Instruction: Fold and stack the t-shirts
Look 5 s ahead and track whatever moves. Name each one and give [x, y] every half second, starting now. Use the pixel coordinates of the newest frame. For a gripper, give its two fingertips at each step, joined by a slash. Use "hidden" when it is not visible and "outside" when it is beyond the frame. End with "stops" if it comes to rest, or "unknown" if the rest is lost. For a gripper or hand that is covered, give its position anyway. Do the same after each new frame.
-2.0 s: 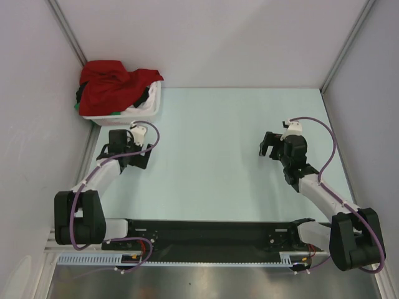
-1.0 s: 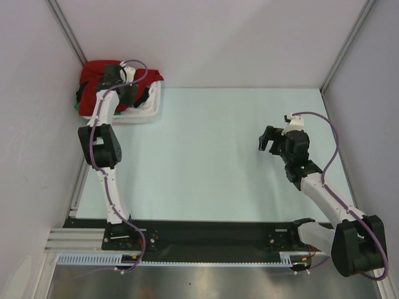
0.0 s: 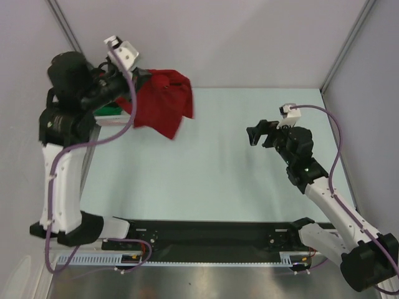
red t-shirt: [159, 102] [190, 159] [199, 176] [199, 176] [199, 175] [192, 165] [156, 137] [186, 136] [208, 151] [211, 153] [206, 148]
robot's left gripper: [152, 73]/[152, 73] [188, 117]/[188, 117] [172, 124]/[185, 133] [173, 150]/[184, 156] [181, 154]/[181, 154] [159, 119]/[159, 119] [84, 60]/[84, 60] [182, 66]/[182, 66] [206, 111]/[214, 124] [179, 174]/[184, 188] [187, 181]/[187, 181]
robot's right gripper: [249, 128]/[269, 126] [247, 129]/[265, 122] [232, 144]/[245, 140] [213, 150]/[222, 142] [216, 149]/[216, 149] [205, 138]/[205, 138] [160, 131]/[160, 131] [223, 119]/[223, 119] [271, 137]/[271, 137] [276, 140]/[276, 140] [277, 139]/[277, 139]

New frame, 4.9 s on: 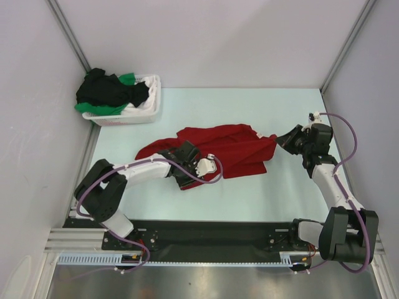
red t-shirt: [211, 153] [193, 137] [188, 140] [198, 162] [201, 165] [206, 165] [214, 141] [222, 127] [224, 92] [230, 63] [227, 119]
robot's left gripper: [187, 179]/[189, 185] [166, 151]/[166, 151] [114, 117]/[114, 117] [182, 182]/[182, 185] [161, 186]/[163, 194] [157, 195]/[157, 195] [126, 122]/[126, 122] [92, 87]/[92, 87] [123, 49]/[123, 49] [131, 59]/[131, 59] [150, 145]/[150, 145]
robot's right gripper: [276, 139]/[276, 139] [266, 125]/[266, 125] [246, 103]/[246, 103] [274, 137]/[274, 137] [279, 138]/[279, 138] [278, 139]/[278, 139] [298, 103]/[298, 103] [336, 79]/[336, 79] [305, 45]/[305, 45] [317, 45]/[317, 45] [288, 140]/[288, 140]

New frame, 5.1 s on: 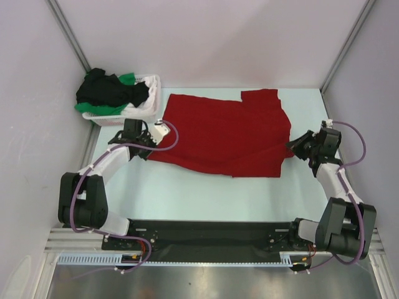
red t-shirt: [226, 134] [225, 128] [225, 128] [225, 128] [228, 136] [227, 145] [226, 139] stops
robot's left gripper: [151, 152]/[151, 152] [153, 151]/[153, 151] [154, 150]/[154, 150] [153, 148]/[153, 148] [148, 162]/[148, 162] [149, 180]/[149, 180] [154, 155]/[154, 155] [154, 149]/[154, 149] [148, 140]/[154, 145] [153, 147]/[160, 154] [153, 162]/[155, 165]
robot's right gripper: [287, 144]/[287, 144] [278, 115]/[283, 120] [277, 145]/[289, 152] [276, 161]/[276, 161] [285, 164]/[285, 164] [285, 180]/[285, 180] [288, 154]/[288, 154] [287, 141]/[287, 141] [283, 132]/[291, 136] [292, 153]/[302, 161] [290, 167]/[295, 171]

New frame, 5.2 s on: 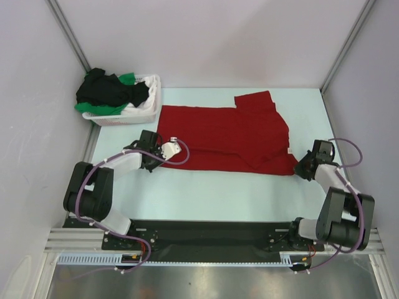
red t-shirt: [227, 136] [226, 148] stops
robot's left gripper: [154, 165]/[154, 165] [146, 178]/[150, 188] [143, 152]/[153, 163] [145, 155]/[155, 164] [144, 154]/[154, 163] [151, 147]/[160, 157] [151, 149]/[161, 159] [148, 150]/[158, 160] [146, 151]/[156, 160] [205, 124]/[213, 133] [226, 144]/[233, 149]
robot's right gripper: [296, 171]/[296, 171] [299, 174]/[309, 187] [283, 172]/[286, 174] [271, 172]/[272, 173] [263, 153]/[264, 154] [257, 135]/[262, 137] [264, 159]/[264, 159] [245, 146]/[245, 146] [261, 133]/[266, 136] [268, 137]/[273, 138] [267, 137]/[269, 138]

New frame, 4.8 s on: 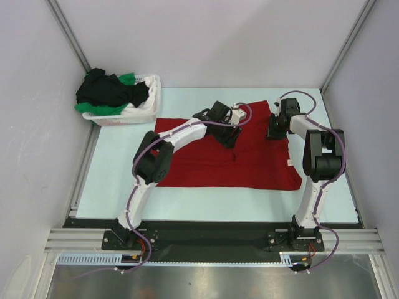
red t-shirt: [226, 151] [226, 151] [226, 151] [226, 151] [226, 150] [226, 150] [226, 150] [225, 151] [223, 154] [223, 154] [226, 160]
robot's left gripper: [227, 140]/[234, 147] [232, 146]/[238, 151] [236, 151]/[236, 151] [235, 138]/[235, 138] [229, 133]/[236, 141] [196, 137]/[202, 148] [151, 182]/[155, 193] [151, 186]/[151, 186] [150, 193]/[150, 193] [150, 191]/[150, 191] [147, 195]/[147, 195]
robot's right gripper: [266, 138]/[270, 138] [267, 137]/[268, 138] [268, 137]/[268, 137] [271, 129]/[271, 129] [271, 130]/[279, 133] [289, 159]/[297, 165] [287, 180]/[294, 186] [296, 186]/[296, 186] [295, 185]/[298, 192] [296, 187]/[296, 187] [303, 195]/[303, 195]

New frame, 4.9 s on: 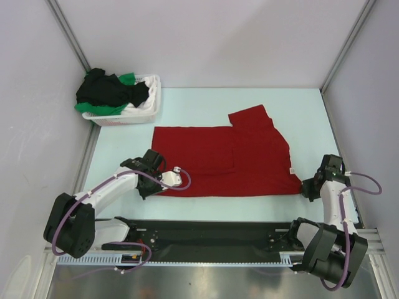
red t-shirt: [225, 158] [230, 169] [230, 169] [230, 169] [230, 169] [230, 169] [230, 172] [229, 181] stops
robot's left gripper: [148, 195]/[148, 195] [144, 195]/[145, 205] [147, 146]/[155, 154] [158, 133]/[167, 138] [160, 135]/[170, 139] [165, 136]/[165, 136] [161, 138]/[161, 138] [160, 155]/[160, 155] [158, 155]/[158, 155] [153, 159]/[156, 167] [155, 166]/[157, 174]
robot's right gripper: [302, 193]/[302, 193] [313, 196]/[317, 207] [306, 141]/[314, 151] [270, 107]/[281, 111] [262, 113]/[269, 114] [263, 116]/[263, 116] [272, 126]/[272, 126] [284, 167]/[284, 167] [292, 170]/[292, 170] [292, 172]/[301, 181] [257, 179]/[266, 180]

